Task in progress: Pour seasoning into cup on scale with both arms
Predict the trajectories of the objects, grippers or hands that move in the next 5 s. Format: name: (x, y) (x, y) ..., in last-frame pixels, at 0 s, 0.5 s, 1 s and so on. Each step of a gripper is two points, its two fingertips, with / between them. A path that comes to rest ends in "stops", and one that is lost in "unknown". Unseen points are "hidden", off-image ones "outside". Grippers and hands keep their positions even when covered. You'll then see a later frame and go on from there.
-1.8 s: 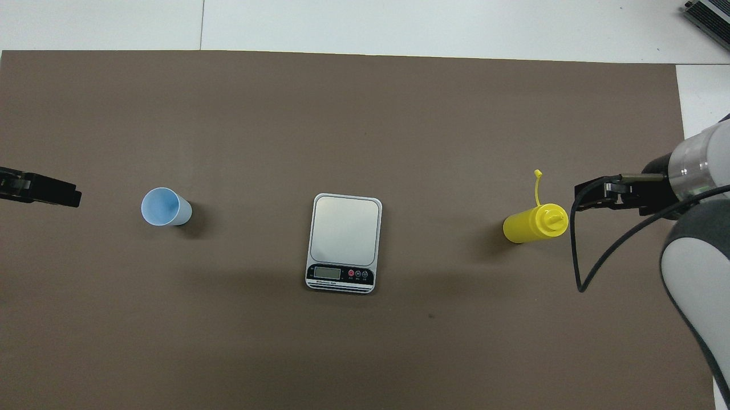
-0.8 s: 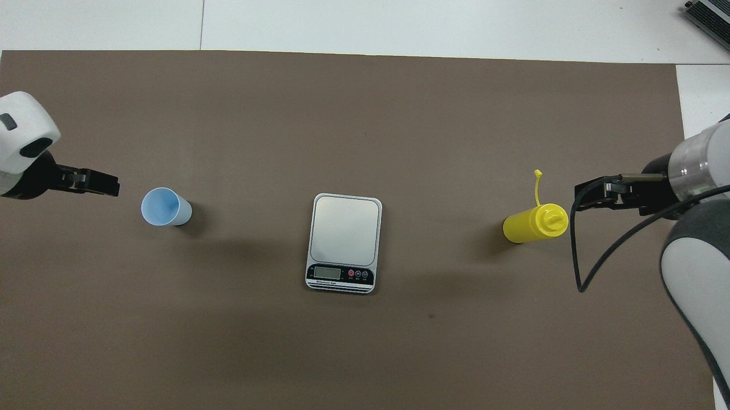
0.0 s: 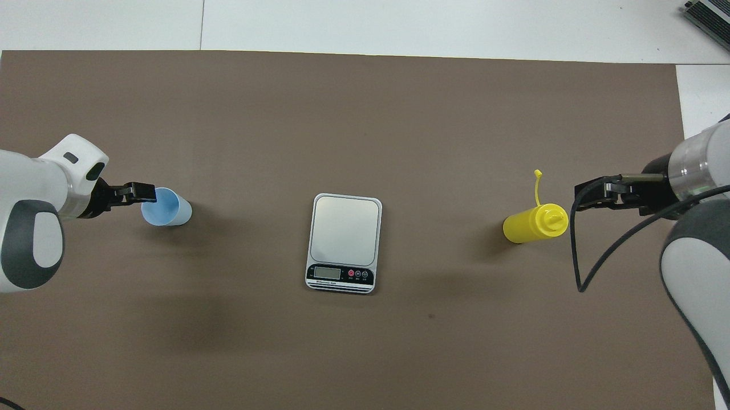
blue plastic cup: (167, 207) (167, 207) (166, 196) (170, 163) (267, 177) (326, 201) (343, 212) stops
robot's left gripper: (149, 195)/(106, 204) (164, 201)/(133, 209) (151, 203)/(150, 203) (150, 166)/(149, 166) (250, 179)/(248, 179) (315, 205)/(314, 206) (327, 212)/(325, 212) (337, 209)/(319, 210) (325, 187)/(278, 192) (225, 180)/(168, 179) (119, 177)/(55, 170)
robot's right gripper: (640, 208)/(580, 204) (640, 208)/(580, 204) (640, 208)/(580, 204) (640, 208)/(580, 204) (640, 208)/(580, 204) (640, 208)/(580, 204) (640, 208)/(580, 204) (641, 208)/(581, 204) (656, 209)/(597, 202) (641, 214)/(594, 181) (609, 218)/(586, 172)

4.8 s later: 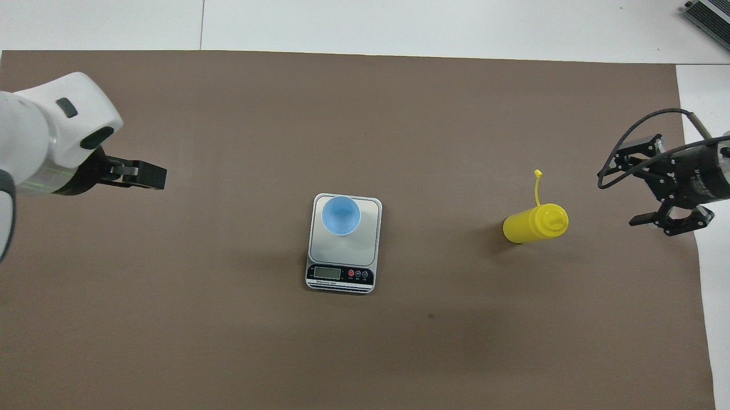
yellow squeeze bottle: (535, 224) (535, 224) (535, 224) (527, 221) (493, 208) (445, 192) (420, 181) (421, 157) (403, 143) (386, 139) (373, 143)
robot's left gripper: (154, 180)/(92, 174) (99, 183)/(35, 175) (104, 192)/(42, 185) (80, 185)/(15, 181) (82, 184)/(18, 180) (83, 183)/(19, 178) (84, 183)/(19, 178) stops
robot's right gripper: (631, 218)/(601, 174) (584, 220)/(565, 176) (560, 239)/(545, 199) (527, 242)/(516, 208) (494, 224)/(488, 197) (451, 209)/(447, 185) (428, 192)/(418, 170) (428, 168)/(414, 147) (410, 148)/(391, 130) (393, 146)/(370, 132) (384, 146)/(359, 136)

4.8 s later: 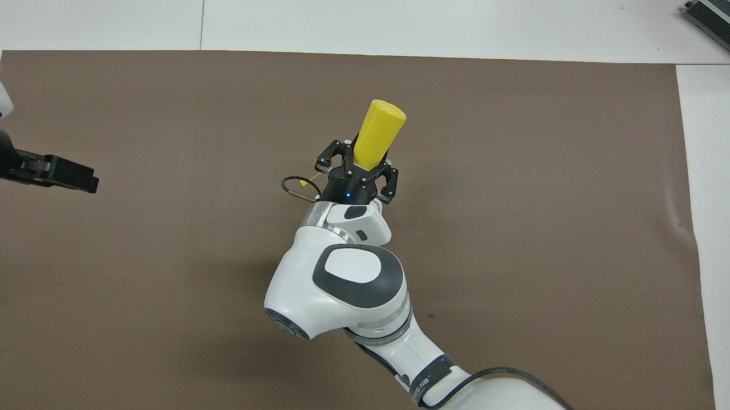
yellow squeeze bottle: (375, 142) (371, 144) (368, 145) (386, 144) (400, 154) (410, 179) (488, 202) (535, 224) (543, 235) (542, 230) (544, 226)
robot's right gripper: (384, 147)/(360, 135) (382, 146)/(357, 136) (377, 148)/(352, 138) (395, 151)/(372, 136) (406, 165)/(391, 143) (418, 188)/(414, 162) (478, 210)/(471, 184) (533, 240)/(526, 216) (532, 249)/(526, 226) (546, 252)/(537, 210) (591, 242)/(576, 202)

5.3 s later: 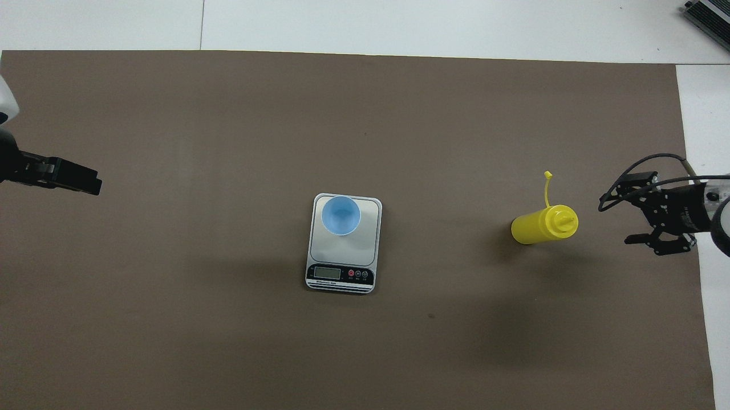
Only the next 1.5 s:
robot's left gripper: (91, 186)/(28, 178) (91, 186)/(28, 177) (85, 185)/(22, 177) (78, 185)/(13, 177)
robot's right gripper: (627, 237)/(603, 199) (601, 229)/(555, 205) (587, 205)/(533, 197) (644, 196)/(580, 191)

